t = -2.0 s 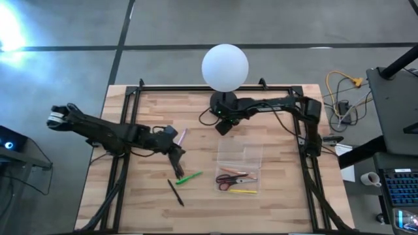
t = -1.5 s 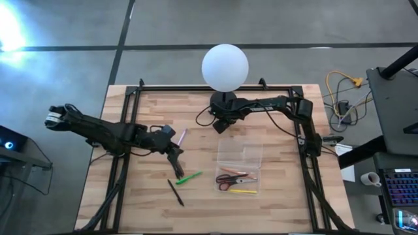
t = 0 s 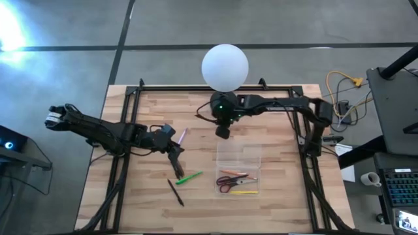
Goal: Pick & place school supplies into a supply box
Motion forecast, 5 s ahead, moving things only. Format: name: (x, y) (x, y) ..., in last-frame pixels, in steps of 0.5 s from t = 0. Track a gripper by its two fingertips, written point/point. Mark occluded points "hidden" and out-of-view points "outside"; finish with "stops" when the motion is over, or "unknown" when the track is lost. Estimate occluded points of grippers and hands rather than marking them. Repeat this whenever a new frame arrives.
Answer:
black pen: hidden (248, 140) (245, 181) (241, 189) stops
lilac pen: (181, 139) (181, 139) (181, 139) (181, 139) hidden (181, 140) (185, 137) (207, 136) (233, 151) (239, 165) (240, 178)
robot's left gripper: (181, 146)/(184, 149) (181, 146)/(185, 150) (180, 148)/(183, 152) (176, 143)/(180, 147) (178, 140)/(182, 144) (179, 140)/(183, 143) (183, 140)/(183, 141) (212, 133)/(212, 133) (236, 149)/(236, 149) (237, 164)/(237, 165) (241, 178)/(241, 179)
robot's right gripper: (217, 124)/(217, 124) (239, 151)/(239, 151) (249, 184)/(249, 183) (247, 186)/(249, 179) (257, 175)/(261, 164) (267, 162)/(272, 153) (269, 155)/(273, 147) (275, 141)/(279, 134) (273, 140)/(277, 134) (278, 150)/(281, 143) (277, 148)/(280, 141)

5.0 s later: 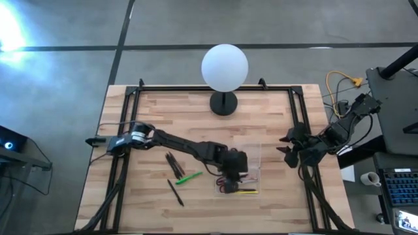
black pen: (176, 193) (176, 193) (176, 193) (176, 193) (176, 193) (176, 193) (175, 193) (175, 193) (174, 193) (172, 192) (186, 182)
robot's left gripper: (241, 178)/(241, 179) (241, 179)/(241, 181) (238, 170)/(240, 178) (207, 172)/(212, 178) (179, 164)/(186, 167) (169, 174)/(176, 173) (173, 179)/(180, 178) (175, 193)/(182, 191) (172, 194)/(173, 194) (171, 193)/(171, 193) (185, 181)/(185, 181)

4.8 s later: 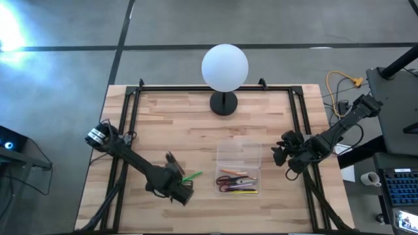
black pen: (172, 188) (207, 172) (231, 176) (238, 186) stops
green pen: (189, 178) (189, 178) (189, 178) (189, 178) (189, 178) (189, 178) (189, 178) (201, 177) (222, 176) (241, 178) (244, 183)
robot's left gripper: (174, 187)/(175, 187) (219, 166)/(219, 166) (240, 180)/(240, 181) (235, 179)/(236, 183) (206, 174)/(208, 179) (194, 171)/(197, 177) (191, 172)/(194, 178) (190, 174)/(190, 175) (216, 172)/(216, 173) (248, 179)/(248, 180) (228, 165)/(231, 172)

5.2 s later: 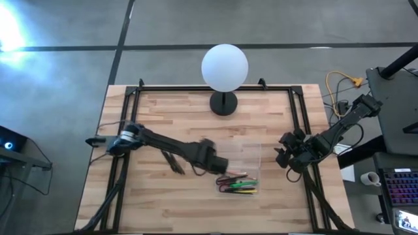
dark gray pen: (169, 161) hidden hidden hidden hidden (165, 163) (188, 165) (227, 177) (233, 190) stops
robot's left gripper: (199, 157)/(205, 160) (169, 164)/(175, 163) (165, 164)/(170, 163) (167, 163)/(172, 162) (164, 161)/(169, 160) (165, 160)/(165, 160) (194, 150)/(194, 150) (240, 177)/(240, 178) (230, 174)/(231, 178) (198, 153)/(202, 157) (187, 153)/(190, 157)
robot's right gripper: (275, 148)/(279, 142) (274, 147)/(279, 142) (274, 147)/(279, 142) (275, 147)/(279, 142) (275, 147)/(279, 142) (275, 147)/(279, 142) (275, 147)/(279, 142) (275, 148)/(279, 142) (275, 149)/(279, 143) (274, 183)/(276, 178) (260, 196)/(265, 195)

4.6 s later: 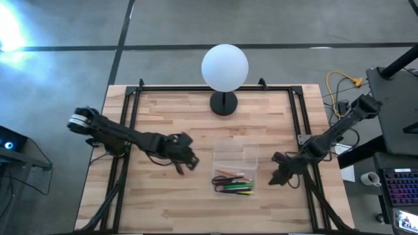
black pen: (174, 163) (174, 163) (174, 163) (174, 163) (174, 163) (174, 163) (181, 163) (197, 163) (214, 164) (226, 169) (230, 176)
robot's left gripper: (191, 150)/(195, 154) (187, 153)/(190, 157) (185, 153)/(188, 157) (180, 153)/(183, 158) (176, 161)/(174, 166) (175, 163)/(172, 168) (176, 163)/(172, 168) (173, 165)/(173, 166) (213, 166)/(213, 167) (235, 175)/(235, 177) (206, 167)/(203, 172)
robot's right gripper: (270, 184)/(273, 182) (256, 201)/(261, 199) (243, 205)/(249, 203) (246, 193)/(251, 191) (250, 207)/(254, 201) (251, 205)/(255, 200) (251, 205)/(255, 200) (251, 205)/(255, 199) (251, 205)/(255, 200) (256, 210)/(260, 205) (257, 210)/(261, 205)

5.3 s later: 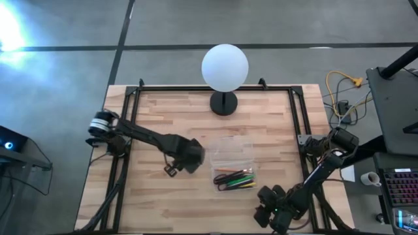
clear plastic supply box: (233, 164) (233, 164) (233, 164) (233, 164) (233, 164) (233, 164) (233, 164) (235, 167) (239, 170) (237, 169) (237, 167)
black pen: (238, 185) (238, 185) (238, 185) (238, 185) (238, 185) (238, 185) (238, 185) (242, 187) (248, 188) stops
lilac pen: (238, 183) (238, 183) (238, 183) (238, 183) (238, 183) (238, 183) (238, 183) (242, 184) (247, 186) stops
black pen: (236, 185) (236, 185) (236, 185) (236, 185) (236, 185) (236, 185) (236, 185) (241, 187) (246, 189) stops
green pen: (240, 180) (240, 180) (240, 180) (240, 180) (240, 180) (240, 180) (240, 180) (244, 182) (249, 183) stops
dark gray pen: (234, 187) (234, 187) (234, 187) (234, 187) (234, 187) (234, 187) (234, 187) (238, 189) (244, 191) stops
black pen: (231, 177) (231, 177) (231, 177) (231, 177) (231, 177) (231, 177) (231, 177) (234, 179) (238, 181) stops
dark brown pen: (182, 160) (182, 160) (188, 160) (221, 159) (232, 173) (233, 175) (234, 176) (237, 177) (241, 179) stops
red-handled scissors: (232, 180) (232, 180) (232, 180) (232, 180) (232, 180) (232, 180) (232, 180) (235, 181) (240, 184) stops
robot's left gripper: (189, 160)/(185, 164) (186, 156)/(183, 160) (181, 160)/(181, 161) (224, 159)/(225, 159) (228, 159)/(229, 165) (208, 117)/(212, 121) (210, 130)/(211, 130) (221, 143)/(221, 143) (235, 158)/(235, 158) (225, 129)/(225, 129) (213, 147)/(213, 147)
robot's right gripper: (256, 208)/(260, 203) (254, 206)/(258, 201) (251, 203)/(256, 198) (251, 202)/(256, 198) (252, 204)/(257, 199) (252, 203)/(256, 198) (247, 199)/(251, 197) (244, 196)/(248, 194) stops

